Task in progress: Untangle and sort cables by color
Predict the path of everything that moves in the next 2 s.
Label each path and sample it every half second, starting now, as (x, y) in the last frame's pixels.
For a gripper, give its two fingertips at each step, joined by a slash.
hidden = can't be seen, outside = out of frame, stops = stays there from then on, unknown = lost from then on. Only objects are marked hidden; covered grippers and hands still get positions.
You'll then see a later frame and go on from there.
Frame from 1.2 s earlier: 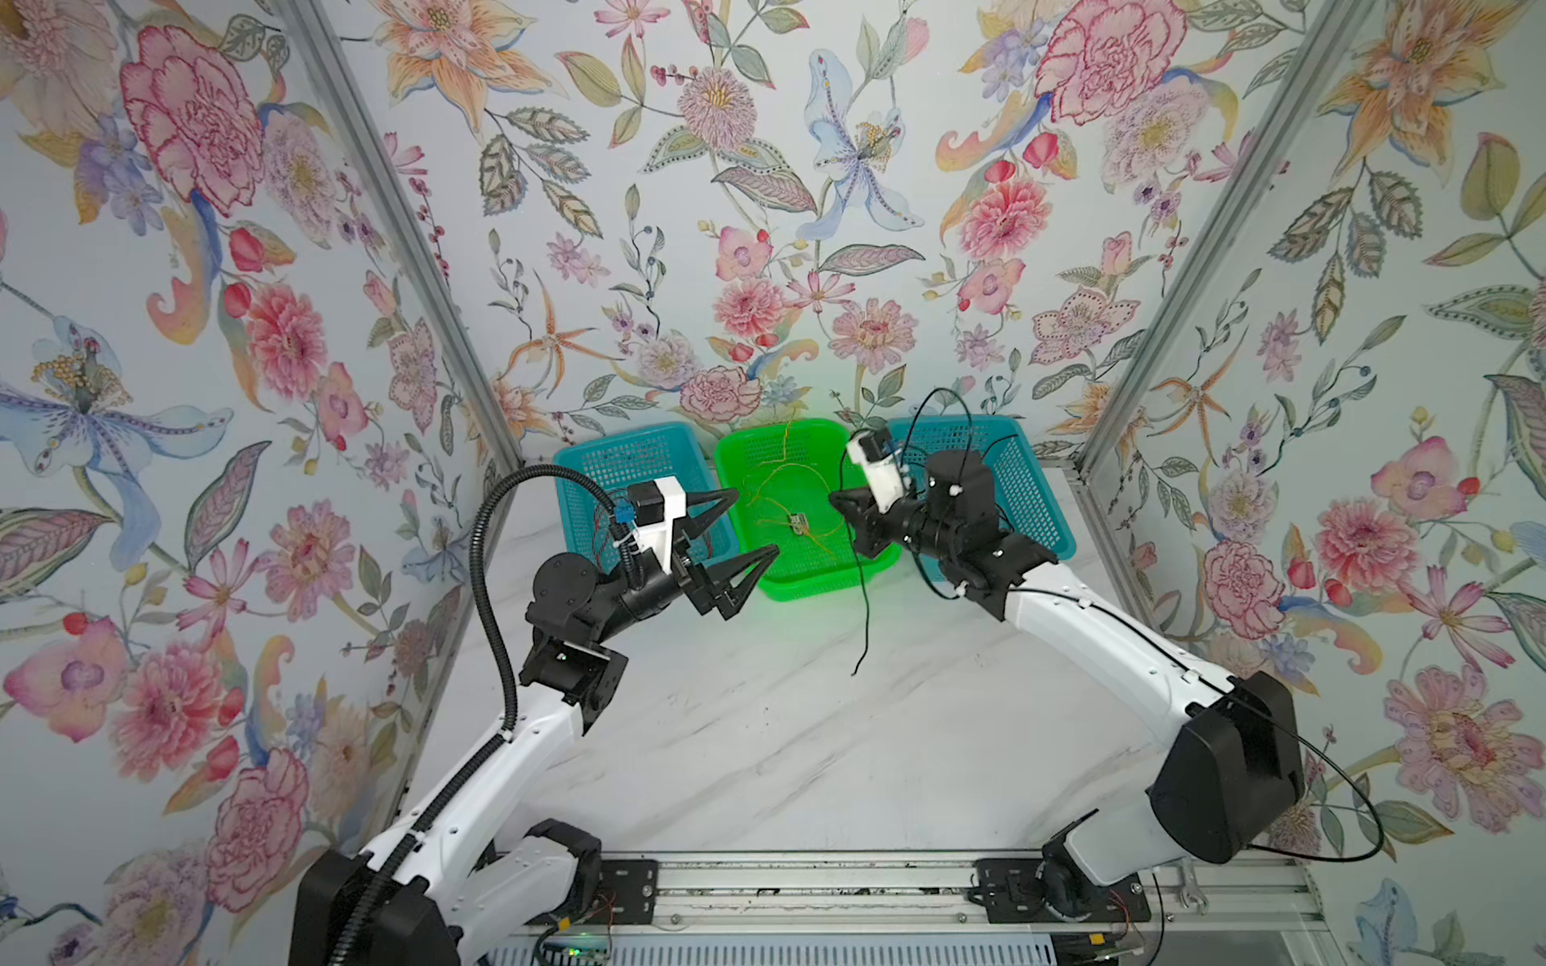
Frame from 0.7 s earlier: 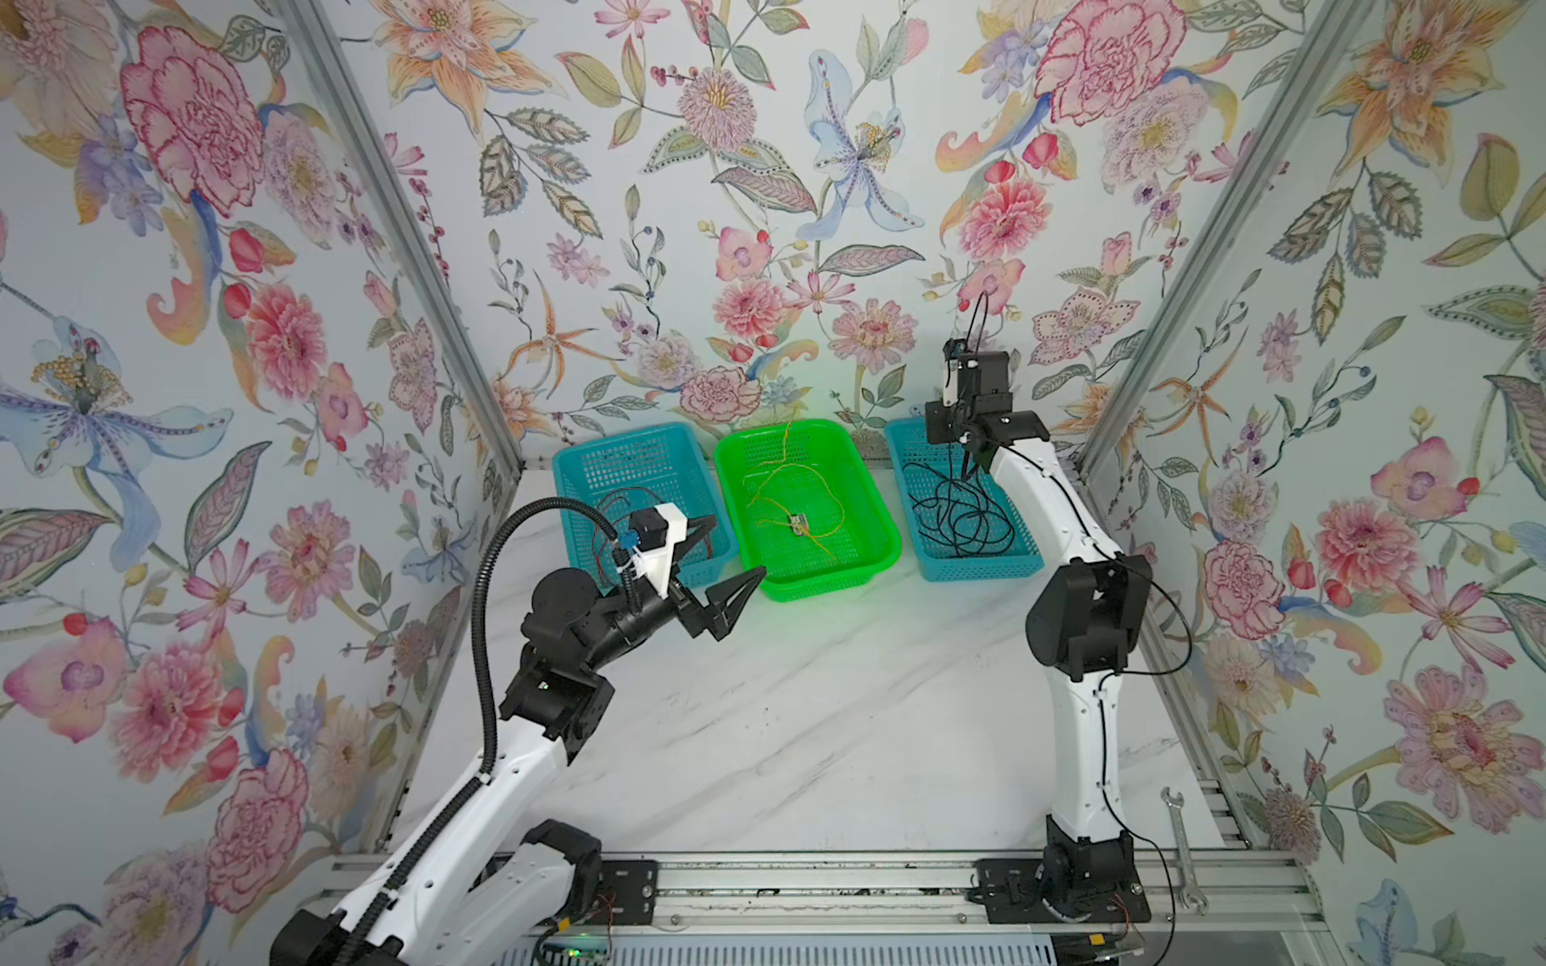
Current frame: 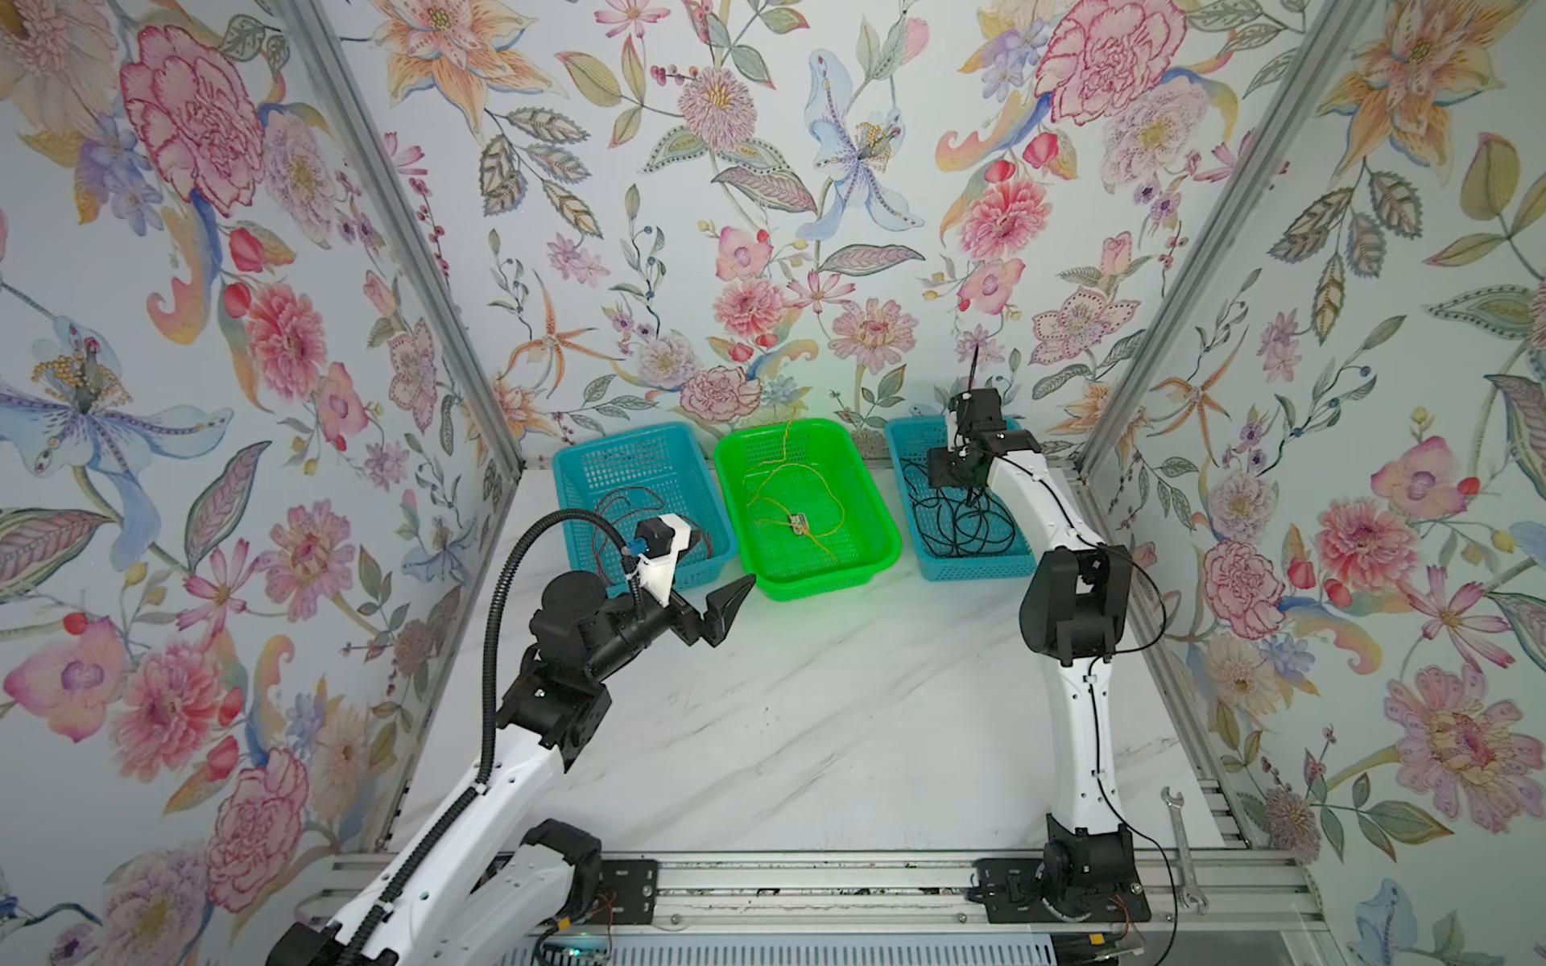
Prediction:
robot's left gripper: (701, 536)/(753, 577) (654, 543)/(717, 570) (563, 601)/(632, 600) (543, 615)/(608, 607) (553, 597)/(617, 593)
robot's right gripper: (933, 471)/(966, 469) (906, 476)/(950, 469) (958, 610)/(1011, 603) (999, 621)/(1059, 628) (988, 588)/(1049, 592)

